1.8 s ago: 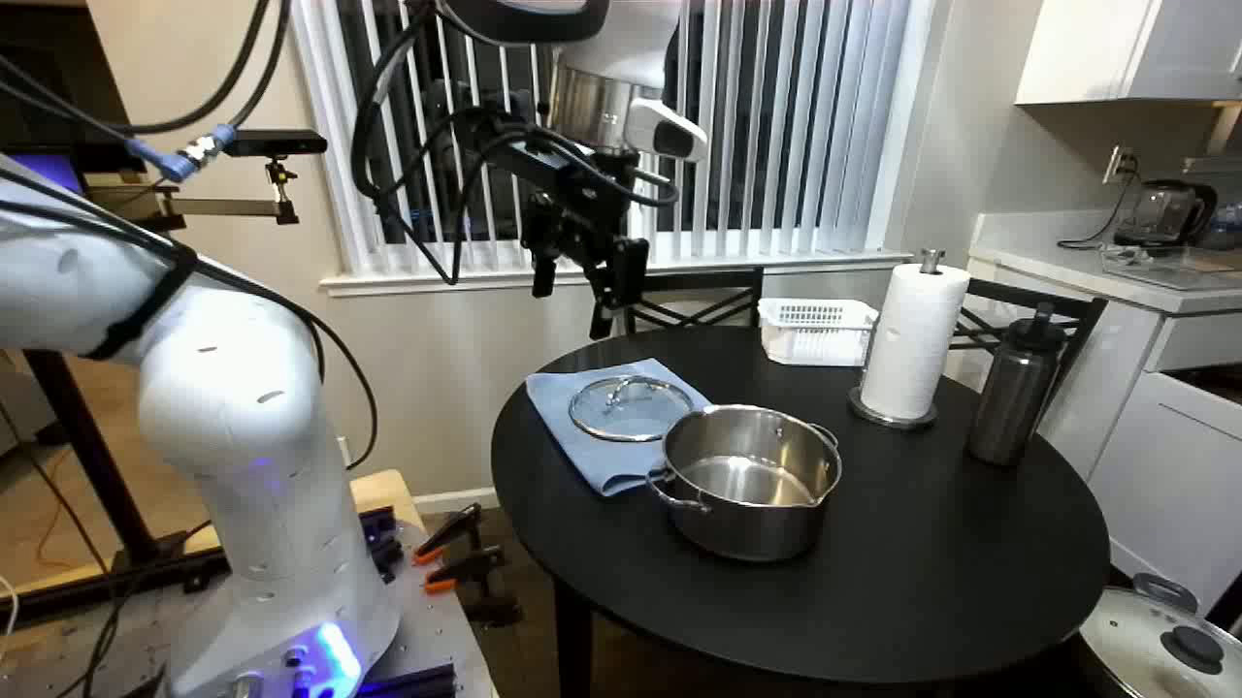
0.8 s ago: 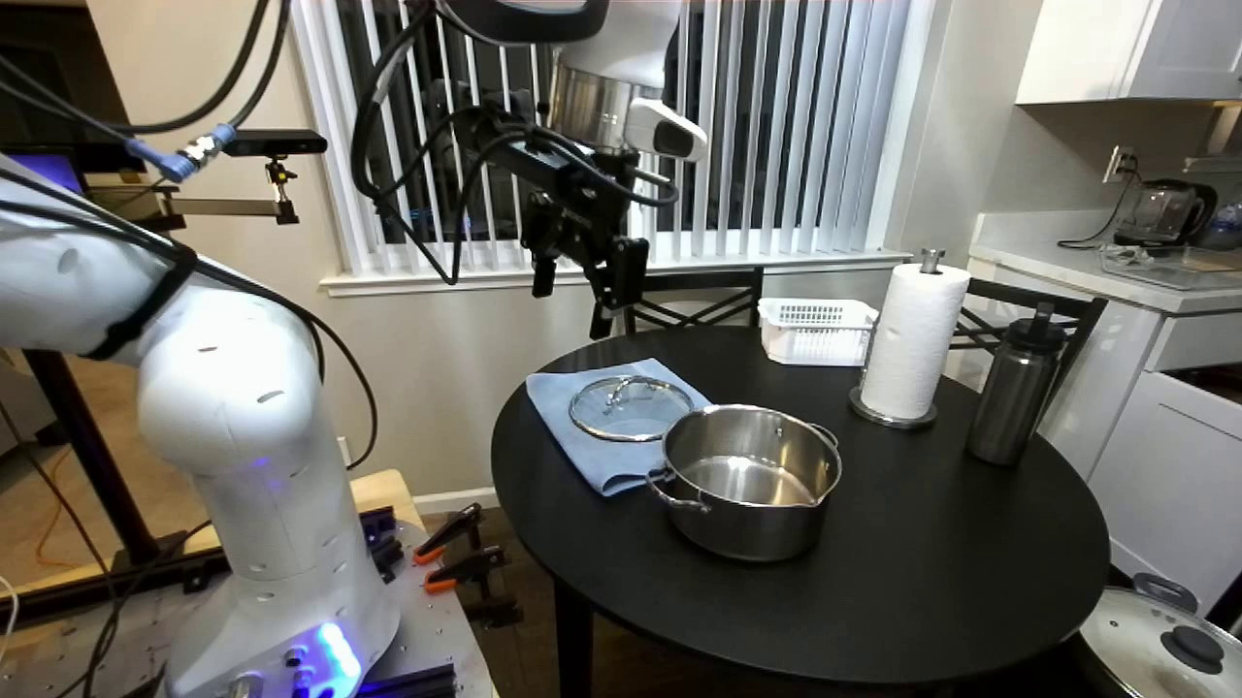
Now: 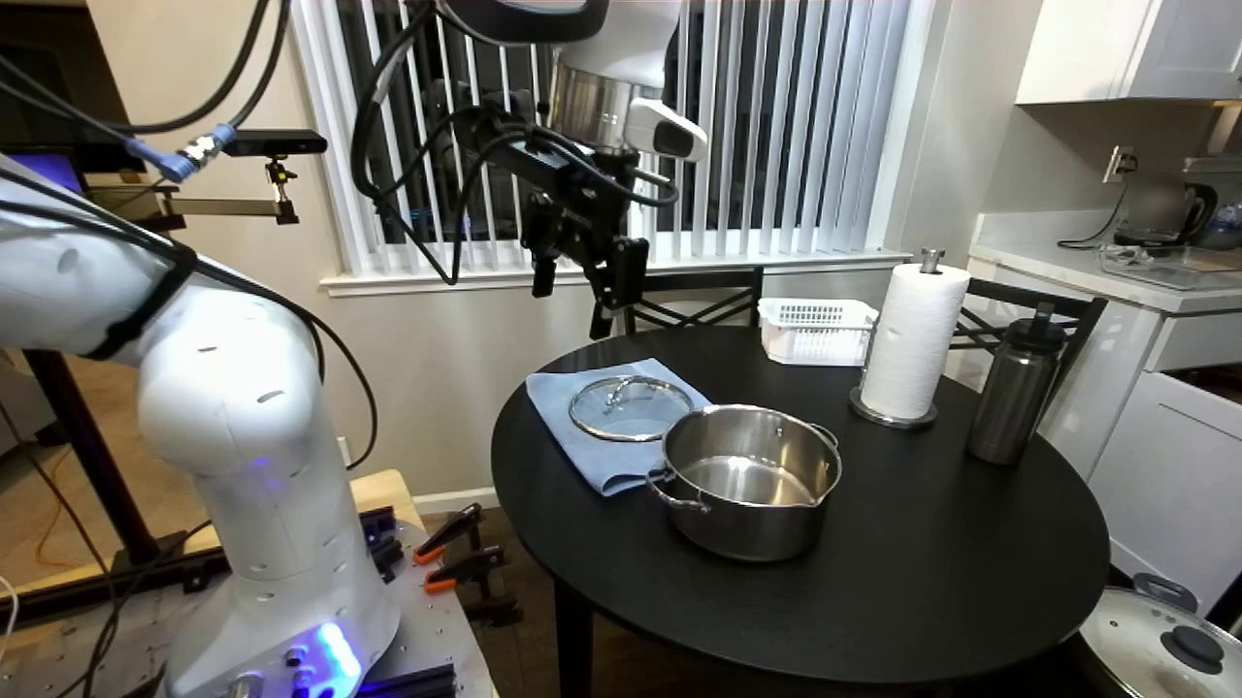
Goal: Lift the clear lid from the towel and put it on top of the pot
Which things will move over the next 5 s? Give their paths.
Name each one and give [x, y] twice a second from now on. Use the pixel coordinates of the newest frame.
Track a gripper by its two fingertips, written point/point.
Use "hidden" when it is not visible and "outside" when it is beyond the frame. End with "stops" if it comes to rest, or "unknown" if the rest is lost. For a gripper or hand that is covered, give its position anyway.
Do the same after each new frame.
gripper: [597, 338]/[545, 300] [601, 335]/[549, 299] [658, 283]/[607, 264] [646, 286]/[601, 272] [650, 284]/[605, 270] [648, 306]/[616, 291] [651, 344]/[628, 325] [645, 359]/[622, 344] [650, 359]/[627, 343] [645, 379]/[618, 364] [639, 385]/[610, 371]

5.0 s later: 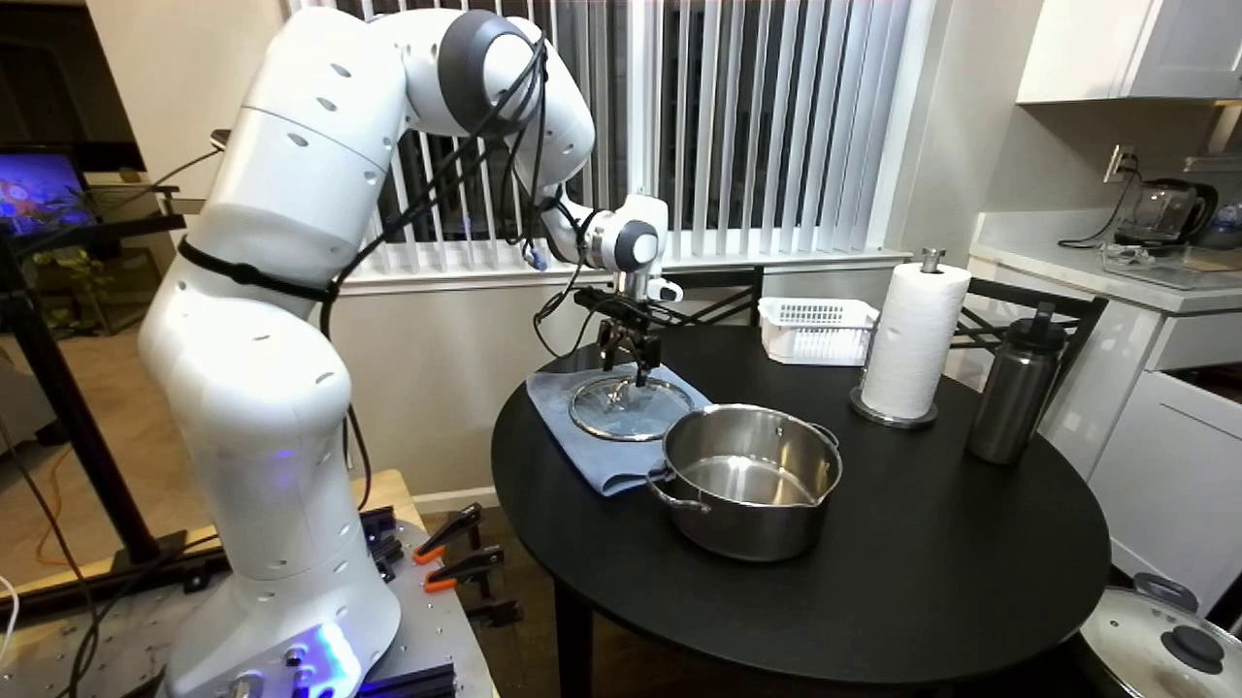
clear glass lid: [631, 407] [631, 407] [631, 407] [631, 407] [627, 402] [631, 375] [661, 357] [703, 378] [708, 411] [719, 429] [732, 439]
gripper: [639, 385]/[610, 371] [651, 389]/[623, 374] [647, 392]/[626, 381] [638, 396]/[631, 392] [629, 389]/[627, 387] [631, 360]/[629, 359] [660, 337]/[659, 336] [705, 358]/[704, 355] [710, 394]/[710, 391] [718, 417]/[719, 413] [733, 421]/[736, 418]

